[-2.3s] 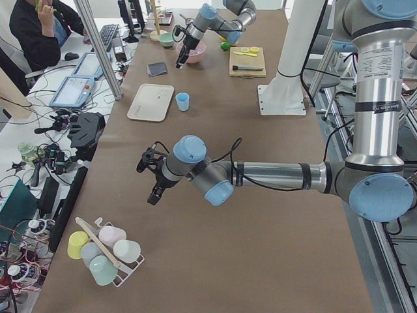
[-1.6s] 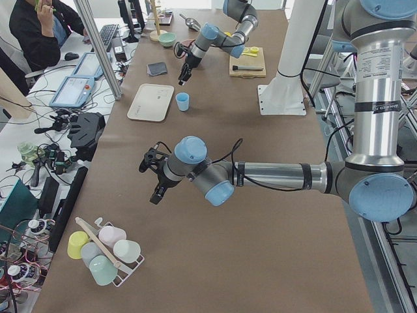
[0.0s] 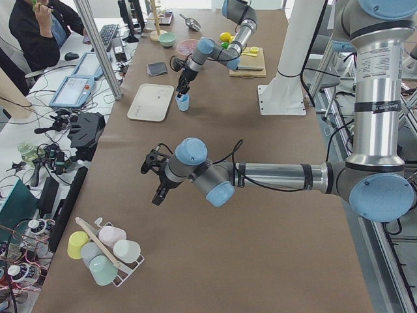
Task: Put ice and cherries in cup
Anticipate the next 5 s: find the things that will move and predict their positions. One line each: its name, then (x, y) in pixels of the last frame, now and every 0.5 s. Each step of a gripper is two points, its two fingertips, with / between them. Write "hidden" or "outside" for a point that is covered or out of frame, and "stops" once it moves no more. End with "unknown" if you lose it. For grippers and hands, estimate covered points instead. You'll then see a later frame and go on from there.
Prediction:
pair of dark red cherries: hidden hidden (161, 163) (161, 163) (161, 163) (161, 163) (161, 163) (161, 163) (158, 149) (154, 125) (166, 103)
left gripper: (154, 204)/(158, 200) (153, 185)/(157, 181) (152, 166)/(155, 162) (155, 161)/(158, 158) (159, 162)/(161, 160) (159, 164)/(162, 161) (160, 166)/(163, 163) (160, 165)/(162, 163) (158, 150)/(160, 148) (154, 125)/(156, 123) (165, 103)/(167, 101)
right gripper: (177, 96)/(180, 97) (177, 77)/(180, 78) (177, 58)/(179, 59) (178, 44)/(180, 45) (180, 35)/(182, 36) (181, 36)/(183, 36) (182, 36)/(184, 36) stops

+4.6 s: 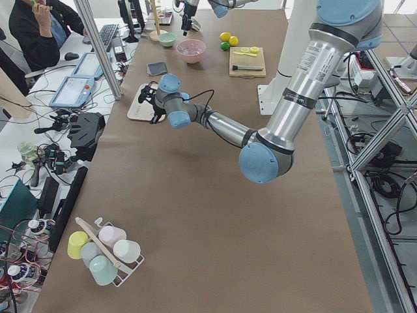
pair of dark red cherries: (154, 122) (168, 100) (180, 95) hidden hidden hidden hidden hidden hidden hidden hidden
left gripper: (153, 122)/(155, 121) (167, 100)/(169, 99) (180, 95)/(182, 93) (179, 94)/(181, 92) (173, 94)/(175, 92) (157, 109)/(160, 106) (147, 133)/(149, 130) (144, 160)/(145, 157) (141, 187)/(141, 183) (144, 200)/(144, 196) (149, 207)/(149, 203)
right gripper: (184, 35)/(186, 36) (184, 35)/(186, 35) (184, 35)/(186, 35) (185, 35)/(187, 35) (186, 35)/(187, 35) (185, 29)/(187, 29) (187, 24)/(189, 24) (190, 21)/(192, 21) (194, 18)/(196, 18) (192, 17)/(194, 17) (187, 16)/(189, 17)

